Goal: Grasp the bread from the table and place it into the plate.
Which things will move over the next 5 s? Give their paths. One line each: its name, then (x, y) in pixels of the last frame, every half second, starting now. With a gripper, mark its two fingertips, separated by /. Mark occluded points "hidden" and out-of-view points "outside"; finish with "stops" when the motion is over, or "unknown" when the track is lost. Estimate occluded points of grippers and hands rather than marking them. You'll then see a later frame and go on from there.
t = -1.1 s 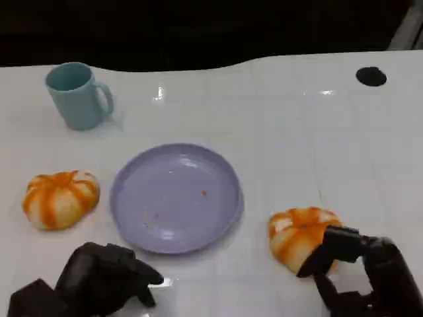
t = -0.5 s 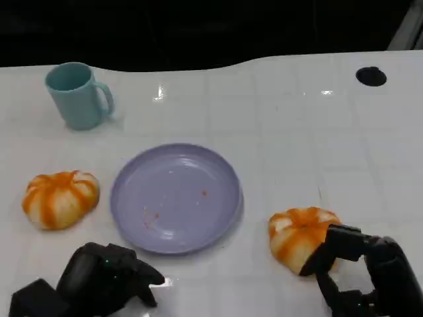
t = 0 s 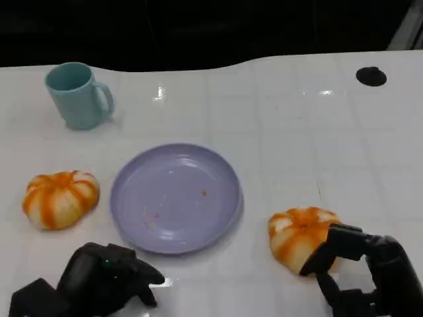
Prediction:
orange-striped bread roll: (306, 240) (306, 240) (306, 240) (306, 240) (304, 239) (302, 231) (288, 215) (256, 199) (221, 185) (199, 184) (182, 198)
left gripper: (156, 306)/(165, 281) (156, 305)/(165, 280) (158, 305)/(166, 281) (160, 306)/(168, 281) (160, 306)/(169, 281) (161, 306)/(170, 282) (161, 306)/(170, 282) (162, 308)/(171, 283) stops
right gripper: (318, 273)/(301, 273) (310, 278)/(286, 233) (309, 282)/(279, 206) (315, 284)/(281, 209) (308, 278)/(279, 216) (297, 261)/(279, 216) (281, 245)/(270, 205) (251, 229)/(238, 189) (219, 215)/(203, 176) (199, 209)/(179, 166) (200, 217)/(173, 158)

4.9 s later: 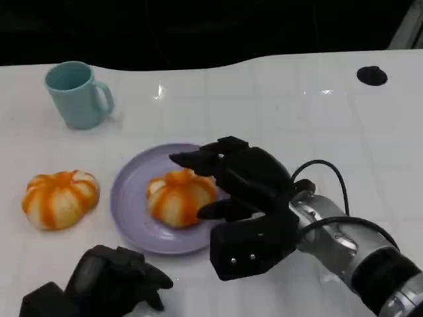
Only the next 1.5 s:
right gripper: (197, 215)/(169, 157) (214, 225)/(190, 165) (236, 236)/(216, 184) (278, 245)/(267, 240)

